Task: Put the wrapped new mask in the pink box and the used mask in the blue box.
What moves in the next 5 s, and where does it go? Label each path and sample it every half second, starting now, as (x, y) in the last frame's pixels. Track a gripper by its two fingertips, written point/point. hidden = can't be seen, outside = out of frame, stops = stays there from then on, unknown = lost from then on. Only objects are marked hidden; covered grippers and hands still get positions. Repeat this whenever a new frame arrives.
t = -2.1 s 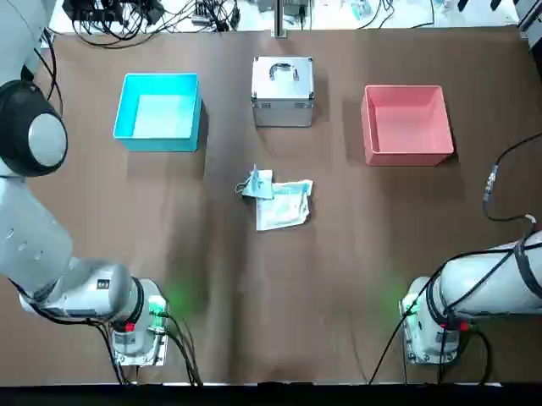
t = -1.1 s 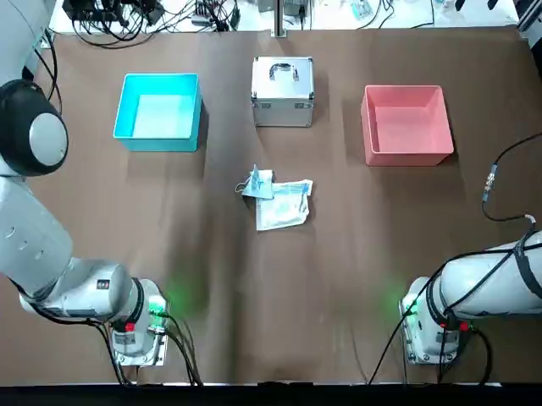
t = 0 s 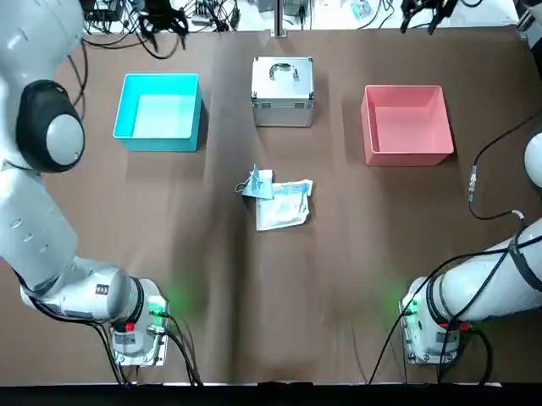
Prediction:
wrapped new mask: (283, 205) (283, 205) (283, 205) (283, 205) (283, 205) (283, 204) (293, 192) (302, 180) (318, 159) (359, 128) (401, 105)
crumpled blue used mask: (257, 184) (257, 184) (257, 184) (257, 184) (257, 184) (258, 184) (259, 184) (260, 185) (261, 184) (253, 155) (239, 111)
left gripper: (156, 51)/(185, 48) (195, 80)/(224, 77) (218, 111)/(246, 107) (233, 134)/(259, 129) (239, 153)/(265, 147) (243, 169)/(267, 163) (248, 174)/(265, 169) (253, 178)/(263, 175) (257, 179)/(262, 178) (248, 149)/(253, 148) (232, 103)/(237, 101)
right gripper: (402, 33)/(430, 34) (348, 71)/(374, 78) (315, 125)/(340, 135) (300, 176)/(322, 184) (295, 196)/(315, 203) (292, 204)/(309, 209) (305, 189)/(316, 192) (317, 173)/(324, 175) (336, 149)/(340, 151) (377, 118)/(380, 120) (419, 97)/(423, 99)

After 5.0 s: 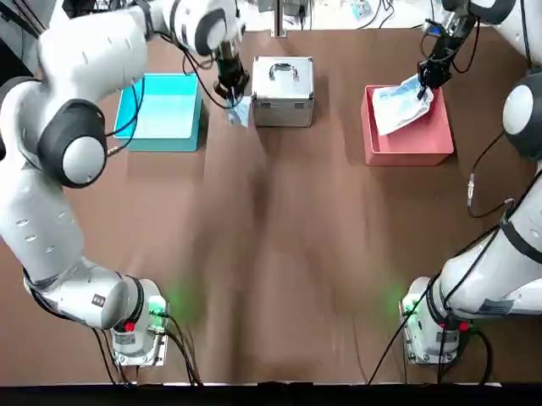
wrapped new mask: (401, 105) (407, 123) (408, 130) stops
crumpled blue used mask: (239, 111) (193, 66) (161, 65) (164, 81) (167, 97) (166, 104) (165, 112) (166, 116) stops
left gripper: (232, 103)/(237, 101) (183, 58)/(188, 56) (152, 56)/(157, 54) (155, 71)/(160, 70) (159, 87)/(164, 85) (158, 94)/(163, 92) (155, 101)/(162, 99) (150, 104)/(166, 101) (143, 94)/(167, 91) (136, 66)/(162, 64) outside
right gripper: (419, 97)/(423, 99) (423, 116)/(427, 118) (423, 126)/(426, 127) (432, 90)/(445, 92) (442, 55)/(464, 57) (449, 30)/(477, 29) (457, 17)/(488, 17) (464, 23)/(495, 23) (469, 17)/(502, 17) (475, 6)/(508, 5) (476, 3)/(510, 3)

